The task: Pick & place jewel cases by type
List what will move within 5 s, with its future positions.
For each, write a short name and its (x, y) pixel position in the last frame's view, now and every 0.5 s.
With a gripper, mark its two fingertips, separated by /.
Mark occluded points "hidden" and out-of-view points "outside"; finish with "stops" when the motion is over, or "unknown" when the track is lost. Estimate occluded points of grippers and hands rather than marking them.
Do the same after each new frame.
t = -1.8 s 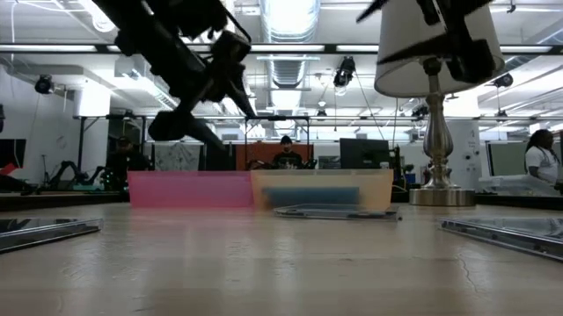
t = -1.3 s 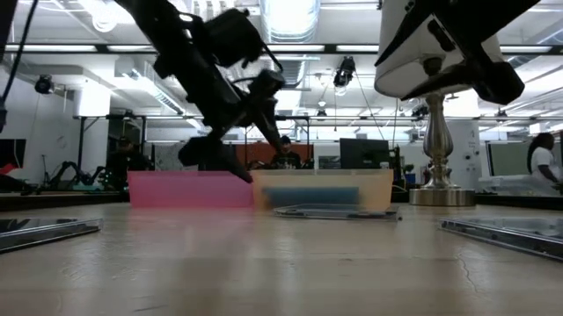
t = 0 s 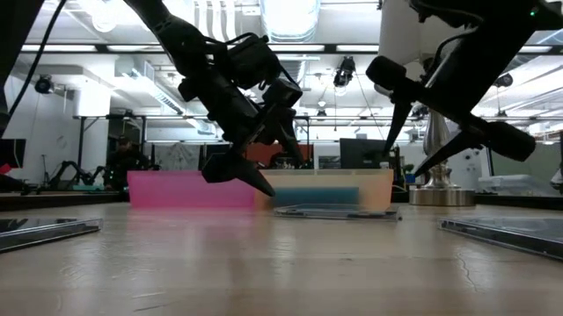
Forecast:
clear jewel case: (335, 212) (335, 212) (335, 212) (335, 212) (335, 212) (335, 212) (335, 212) (338, 212) (352, 212) (359, 212) (359, 212)
robot's left gripper: (273, 194)/(301, 165) (279, 190)/(305, 161) (280, 187)/(292, 175) (282, 185)/(282, 185) (274, 206)/(274, 206) (277, 206)/(277, 206) (276, 216)/(276, 216) (287, 215)/(287, 215) (295, 212)/(296, 212) stops
robot's right gripper: (385, 160)/(412, 177) (387, 165)/(415, 181) (380, 159)/(407, 176) (391, 168)/(419, 184) (379, 175)/(419, 197) (373, 182)/(422, 209) (370, 182)/(416, 207) (370, 182)/(414, 207) (369, 189)/(414, 213) (383, 181)/(428, 201) (391, 193)/(437, 211)

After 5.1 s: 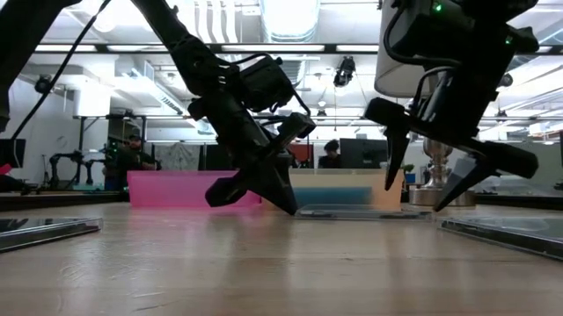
clear jewel case: (359, 212) (359, 212) (359, 212) (358, 212) (355, 210) (352, 207) (349, 203) (347, 198) (346, 192) (345, 182) (348, 170)
robot's right gripper: (389, 193)/(435, 211) (385, 194)/(430, 212) (387, 195)/(432, 212) (377, 199)/(421, 219) (368, 187)/(409, 208) (363, 180)/(404, 202) (362, 175)/(403, 198) (362, 157)/(401, 182) (360, 151)/(398, 177) (354, 130)/(390, 158) (338, 117)/(370, 146)

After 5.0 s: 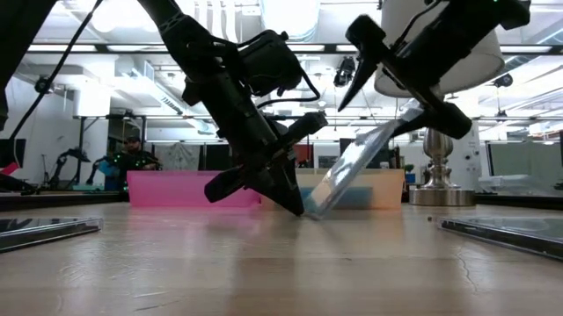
clear jewel case: (348, 170) (350, 172) (346, 169) (344, 166) (346, 161) (344, 140) (337, 86) (324, 42) (310, 19) (299, 1) hidden
robot's left gripper: (300, 216)/(300, 216) (299, 216)/(299, 216) (298, 217)/(298, 217) (298, 217)/(298, 217) (292, 205)/(292, 205) (284, 155)/(284, 155) (284, 110)/(284, 110) (277, 49)/(277, 49) outside outside outside
robot's right gripper: (338, 117)/(370, 146) (343, 123)/(374, 150) (353, 131)/(367, 143) (357, 134)/(363, 140) (357, 130)/(363, 134) (360, 105)/(363, 108) (354, 73)/(356, 76) (338, 4)/(340, 8) outside outside outside

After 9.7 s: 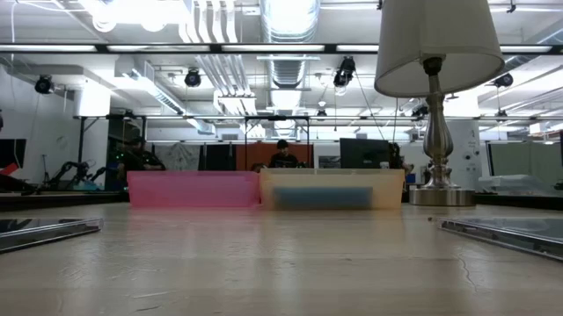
clear jewel case: hidden hidden hidden (244, 28) (238, 50) (240, 36) (244, 17) (242, 17) (233, 17) (228, 37) (224, 62)
robot's left gripper: outside outside outside (240, 9)/(240, 9) (230, 48)/(230, 48) (234, 36)/(234, 35) (239, 3)/(239, 3) outside outside (226, 11)/(226, 11) (223, 31)/(223, 31)

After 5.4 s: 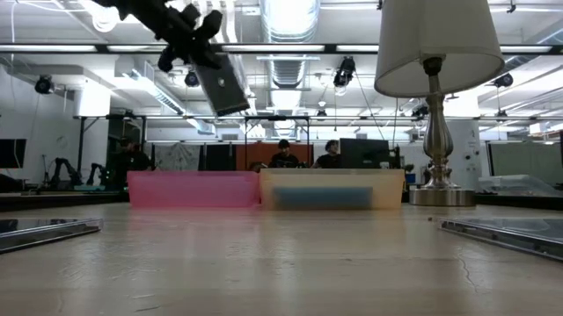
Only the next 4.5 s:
clear jewel case: (221, 82) (218, 118) (202, 146) (205, 160) (206, 167) (204, 170) (195, 176) (195, 178) (192, 185) (189, 194)
robot's left gripper: (221, 61)/(221, 61) (217, 99)/(217, 99) (197, 132)/(197, 132) (202, 151)/(202, 151) (206, 158)/(206, 158) (204, 162)/(204, 162) (190, 177)/(196, 174) (187, 184)/(194, 182) (188, 184)/(197, 180) (187, 184)/(201, 178)

